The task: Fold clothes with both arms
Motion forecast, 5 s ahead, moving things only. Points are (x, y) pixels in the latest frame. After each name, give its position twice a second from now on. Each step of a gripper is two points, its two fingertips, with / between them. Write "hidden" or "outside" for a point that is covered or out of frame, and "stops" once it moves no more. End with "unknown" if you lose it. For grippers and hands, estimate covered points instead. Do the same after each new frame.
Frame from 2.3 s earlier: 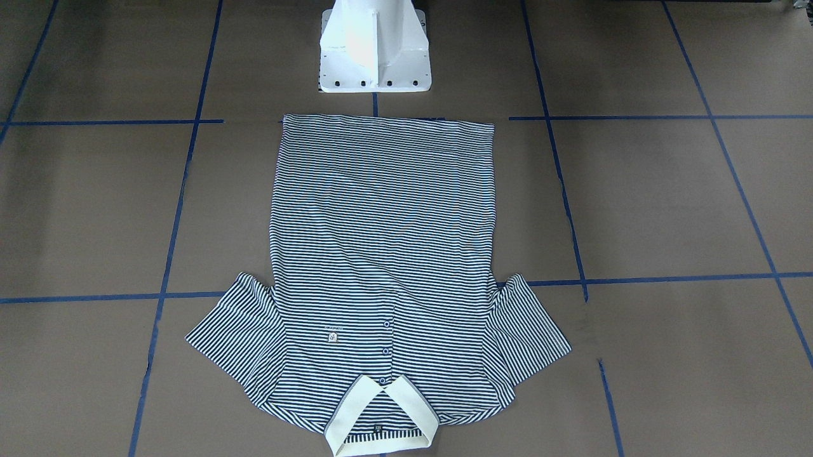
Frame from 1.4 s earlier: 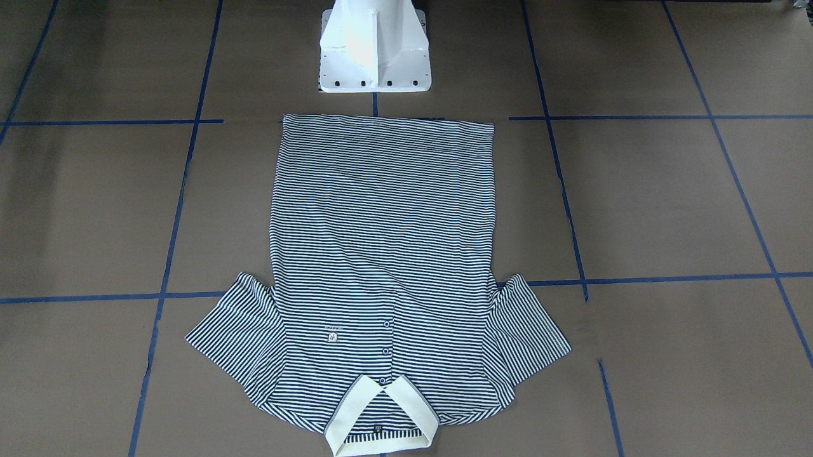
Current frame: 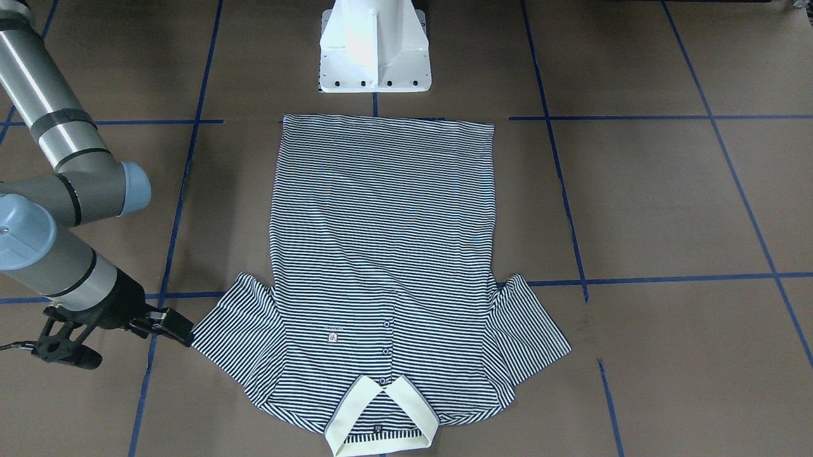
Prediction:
robot's left gripper: outside outside outside outside outside outside outside outside outside (786, 168)/(746, 145) (642, 237)/(599, 229)
robot's right gripper: (190, 342)/(148, 335) (213, 348)/(177, 340) (205, 348)/(181, 343) (197, 345)/(194, 344) (226, 339)/(226, 339) (305, 325)/(305, 325) (329, 344)/(329, 344) (336, 356)/(335, 356) (354, 359)/(324, 349) (342, 347)/(296, 333) (259, 340)/(216, 328)

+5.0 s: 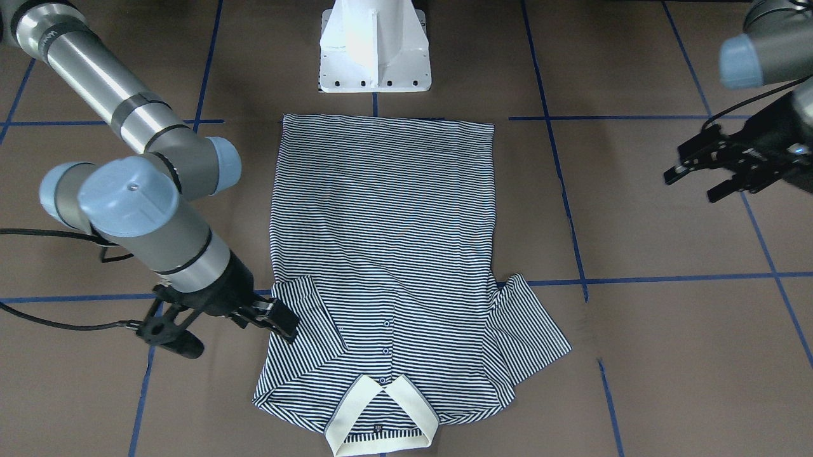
robot's left gripper: (638, 242)/(594, 235) (597, 322)/(554, 322) (581, 352)/(546, 353) (577, 355)/(548, 355) (568, 355)/(556, 355) (553, 354)/(552, 354) (538, 321)/(537, 321) (535, 313)/(534, 313) (525, 312)/(524, 312) (466, 306)/(465, 306) (446, 324)/(445, 324)
robot's right gripper: (257, 340)/(213, 328) (229, 333)/(185, 323) (221, 321)/(178, 313) (220, 320)/(178, 312) (221, 319)/(178, 311) stops

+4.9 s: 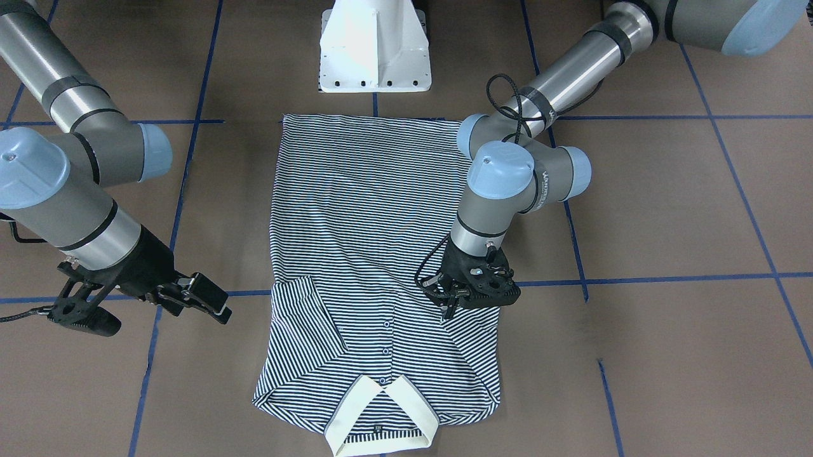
robot's left gripper: (446, 320)/(445, 320) (451, 343)/(450, 343) (448, 351)/(447, 351) (452, 344)/(430, 345) (464, 274)/(430, 270) (490, 238)/(456, 232) (497, 243)/(462, 238) (497, 244)/(461, 238) (498, 244)/(462, 239) (499, 238)/(461, 234) (483, 163)/(448, 161)
robot's right gripper: (227, 319)/(183, 312) (229, 318)/(185, 312) (230, 318)/(186, 311) (235, 316)/(192, 309) (293, 273)/(254, 261) (321, 160)/(290, 150) (306, 125)/(284, 113) (297, 123)/(279, 112) (292, 119)/(288, 117) (294, 113)/(294, 113) (286, 107)/(286, 107)

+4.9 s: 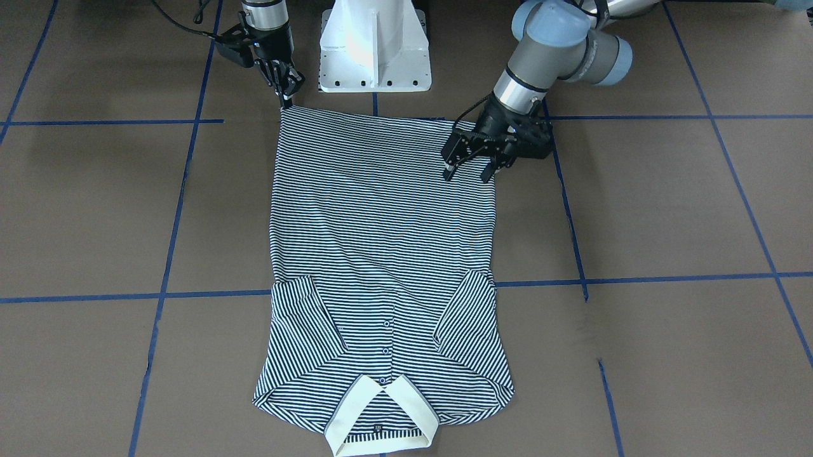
striped polo shirt: (382, 279) (382, 277) (381, 275) (381, 275) (381, 275) (381, 275) (380, 271) (378, 252) (375, 233) (377, 254) (380, 272)
robot's left gripper: (481, 184)/(446, 181) (491, 134)/(459, 136) (494, 127)/(466, 131) (492, 128)/(469, 132) (490, 126)/(470, 130) (488, 127)/(475, 130) (477, 122)/(477, 122) (466, 73)/(465, 74) (459, 72)/(459, 72) (459, 140)/(459, 140) (496, 229)/(496, 229)
robot's right gripper: (289, 108)/(289, 108) (281, 105)/(281, 105) (280, 104)/(280, 104) (280, 104)/(280, 104) (280, 103)/(280, 102) (281, 102)/(281, 102) (281, 100)/(281, 100) (262, 77)/(262, 77) (256, 78)/(256, 78) (265, 142)/(265, 142) (250, 244)/(250, 243)

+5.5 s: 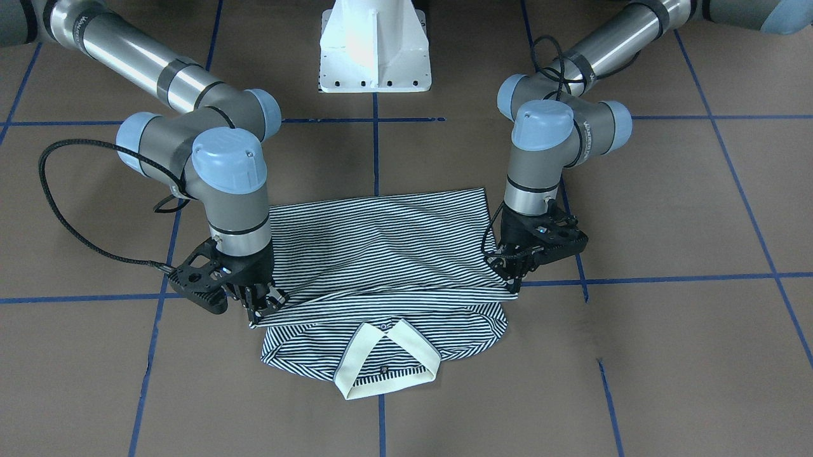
robot's left gripper: (512, 292)/(512, 292) (522, 313)/(521, 313) (519, 317)/(519, 317) (516, 310)/(515, 310) (517, 286)/(516, 286) (524, 284)/(523, 284) (523, 298)/(523, 298) (523, 314)/(522, 314) (520, 317)/(519, 318) (520, 317)/(512, 319) (517, 315)/(505, 317)
robot's right gripper: (258, 317)/(257, 317) (255, 345)/(254, 345) (256, 347)/(255, 347) (260, 340)/(260, 339) (250, 295)/(250, 295) (247, 289)/(246, 289) (256, 325)/(255, 325) (256, 342)/(256, 342) (264, 348)/(258, 344) (275, 351)/(257, 340) (285, 278)/(262, 268)

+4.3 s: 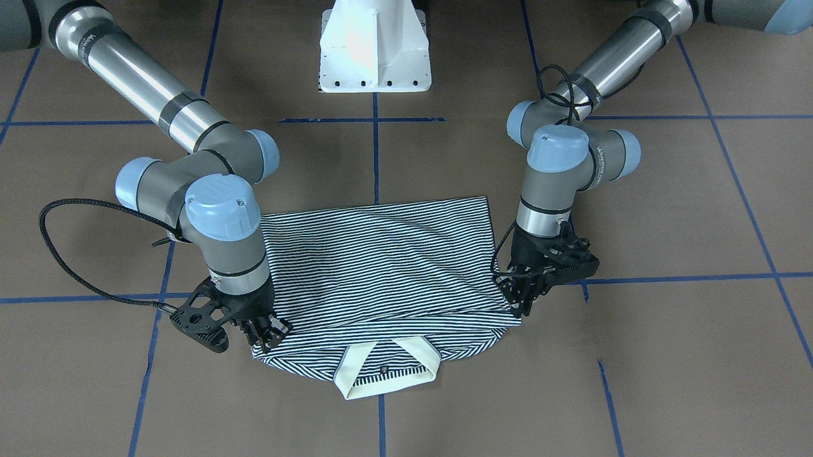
striped polo shirt: (381, 291) (381, 291) (381, 291) (381, 291) (381, 291) (381, 291) (351, 245) (319, 196) (317, 186) (315, 176) (315, 174)
robot's left gripper: (521, 318)/(517, 319) (517, 316)/(505, 318) (518, 313)/(505, 316) (517, 311)/(504, 314) (517, 311)/(504, 314) (517, 311)/(504, 313) (515, 311)/(503, 313) (501, 301)/(488, 303) (459, 247)/(444, 246) (449, 177)/(431, 177) (444, 160)/(418, 165)
robot's right gripper: (270, 350)/(257, 343) (284, 317)/(263, 306) (277, 243)/(253, 232) (278, 234)/(255, 224) (276, 235)/(256, 226) (268, 231)/(263, 229) (265, 189)/(264, 189) (260, 85)/(259, 85) (277, 53)/(254, 49) (250, 109)/(220, 101) (239, 161)/(208, 151)

